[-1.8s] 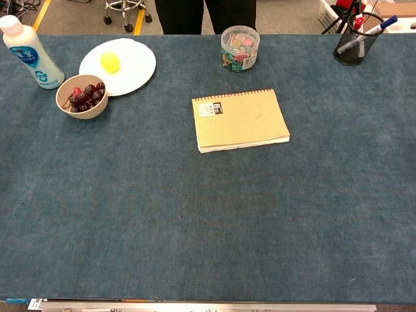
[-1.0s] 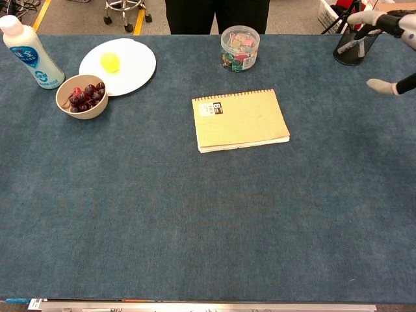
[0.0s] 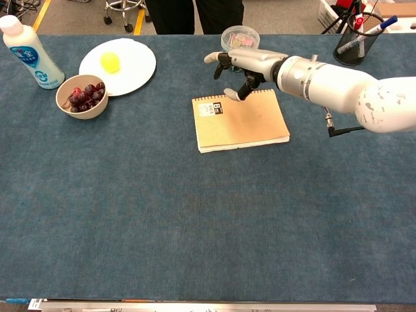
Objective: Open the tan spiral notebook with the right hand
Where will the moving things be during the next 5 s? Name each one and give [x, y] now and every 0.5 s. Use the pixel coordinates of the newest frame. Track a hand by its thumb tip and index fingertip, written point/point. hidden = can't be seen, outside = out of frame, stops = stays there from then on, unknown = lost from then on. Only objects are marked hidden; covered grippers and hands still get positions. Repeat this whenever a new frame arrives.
tan spiral notebook: [239, 120] [239, 120] [239, 123] [243, 136] [254, 151] [257, 153] [262, 154] [273, 153] [283, 151] stops
right robot hand: [226, 91]/[205, 60] [218, 99]/[202, 72] [213, 109]/[198, 84] [212, 130]/[192, 106] [229, 157]/[202, 135] [222, 165]/[191, 140] [223, 174]/[192, 150] [259, 165]/[228, 140] [299, 156]/[270, 130] [321, 163]/[296, 142] [320, 162]/[296, 141]

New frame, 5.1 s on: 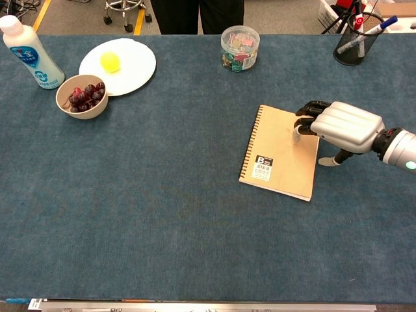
tan spiral notebook: [283, 151] [283, 151] [278, 149] [270, 145] [262, 143] [255, 138] [273, 138] [294, 142] [292, 143] [283, 142] [279, 145]
right robot hand: [319, 161]/[296, 140] [320, 160]/[297, 139] [314, 156]/[293, 139] [305, 149]/[288, 137] [295, 139]/[283, 135] [286, 126]/[277, 125] [305, 118]/[295, 119] [308, 106]/[300, 111] [268, 101]/[260, 107] [234, 111]/[226, 116] [238, 123]/[203, 84]

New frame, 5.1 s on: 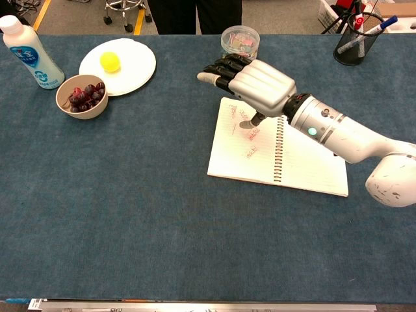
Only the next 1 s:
right robot hand: [240, 125]/[198, 76] [332, 84]/[324, 61] outside

